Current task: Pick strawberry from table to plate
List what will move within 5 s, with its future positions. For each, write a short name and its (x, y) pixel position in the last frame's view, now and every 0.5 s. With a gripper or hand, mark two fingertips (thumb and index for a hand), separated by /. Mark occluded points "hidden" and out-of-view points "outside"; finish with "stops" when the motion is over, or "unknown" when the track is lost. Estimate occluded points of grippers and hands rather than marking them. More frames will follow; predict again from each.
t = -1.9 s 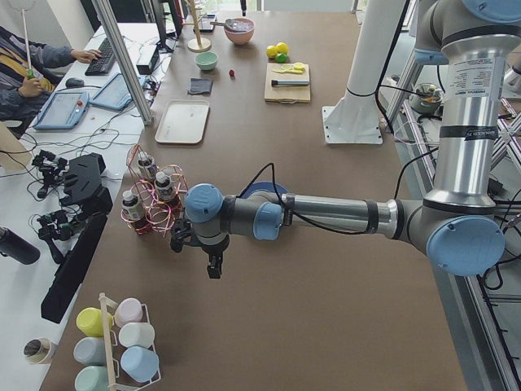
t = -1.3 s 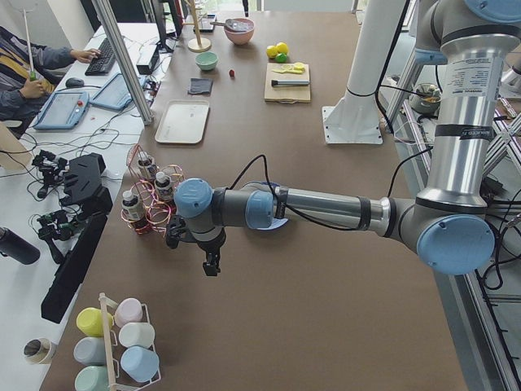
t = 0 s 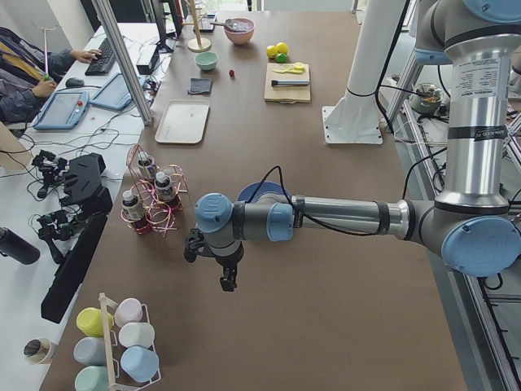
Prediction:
blue plate: (265, 205) (265, 205) (265, 205) (265, 205) (265, 205) (265, 205) (265, 204) (266, 203) (268, 199) (255, 164) (257, 144)
hand on the right: (90, 62)/(99, 58) (90, 62)/(99, 58) (90, 62)/(99, 58) (90, 62)/(99, 57) (90, 61)/(99, 56) (90, 61)/(99, 55) (90, 59)/(99, 52) (91, 56)/(100, 49) stops
robot's left gripper: (233, 286)/(238, 258) (229, 279)/(236, 251) (223, 269)/(231, 242) (226, 255)/(234, 229) (240, 244)/(247, 221) (248, 238)/(255, 217) (251, 238)/(258, 220) (253, 237)/(258, 224) (259, 223)/(260, 221) (251, 187)/(251, 186) (257, 161)/(256, 160)
robot's right gripper: (251, 13)/(250, 6) (252, 13)/(252, 6) (254, 13)/(254, 6) (254, 13)/(252, 7) (255, 16)/(253, 11) (256, 17)/(255, 12) (258, 16)/(256, 11) (258, 15)/(256, 11) (258, 15)/(256, 11) (257, 17)/(255, 12) (253, 28)/(252, 23)

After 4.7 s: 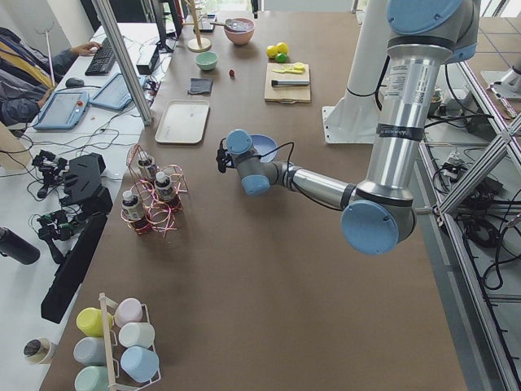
blue plate: (254, 152) (260, 138) (264, 127) (268, 121) (270, 118) stops
red strawberry: (232, 73) (232, 73) (232, 73) (232, 73) (232, 73) (232, 73) (237, 78) (242, 83) (250, 91) (260, 102) (270, 113)
robot's left gripper: (251, 174)/(251, 173) (260, 156)/(260, 154) (266, 142)/(266, 141) (273, 136)/(272, 135) (274, 134)/(274, 133) (275, 133)/(274, 131) (273, 137)/(271, 124) (256, 147)/(253, 129) (241, 170)/(241, 150) (238, 177)/(239, 157) (240, 181)/(240, 161)
robot's right gripper: (256, 20)/(254, 15) (251, 37)/(250, 31) (242, 59)/(242, 53) (236, 71)/(235, 64) (232, 77)/(231, 70) (231, 78)/(231, 73) (229, 78)/(229, 75) (233, 80)/(233, 78) (256, 101)/(257, 98) (272, 117)/(272, 114) (273, 120)/(274, 115)

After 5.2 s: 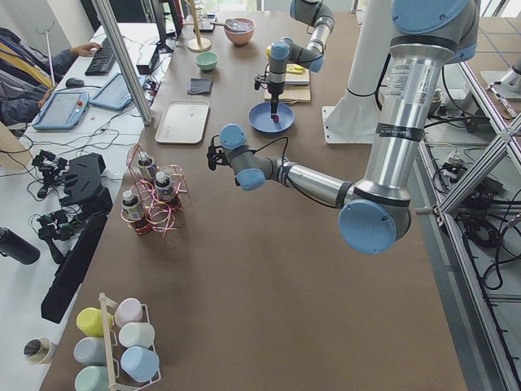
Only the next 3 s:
robot's left gripper: (240, 183)/(240, 163) (234, 200)/(235, 178) (230, 238)/(235, 213) (226, 262)/(232, 236) (223, 267)/(230, 240) (225, 270)/(232, 243) (225, 274)/(233, 246)
robot's right gripper: (272, 119)/(272, 111) (251, 91)/(251, 83) (240, 48)/(238, 42) (249, 25)/(247, 18) (254, 20)/(251, 13) (254, 19)/(251, 12) (249, 13)/(247, 7)

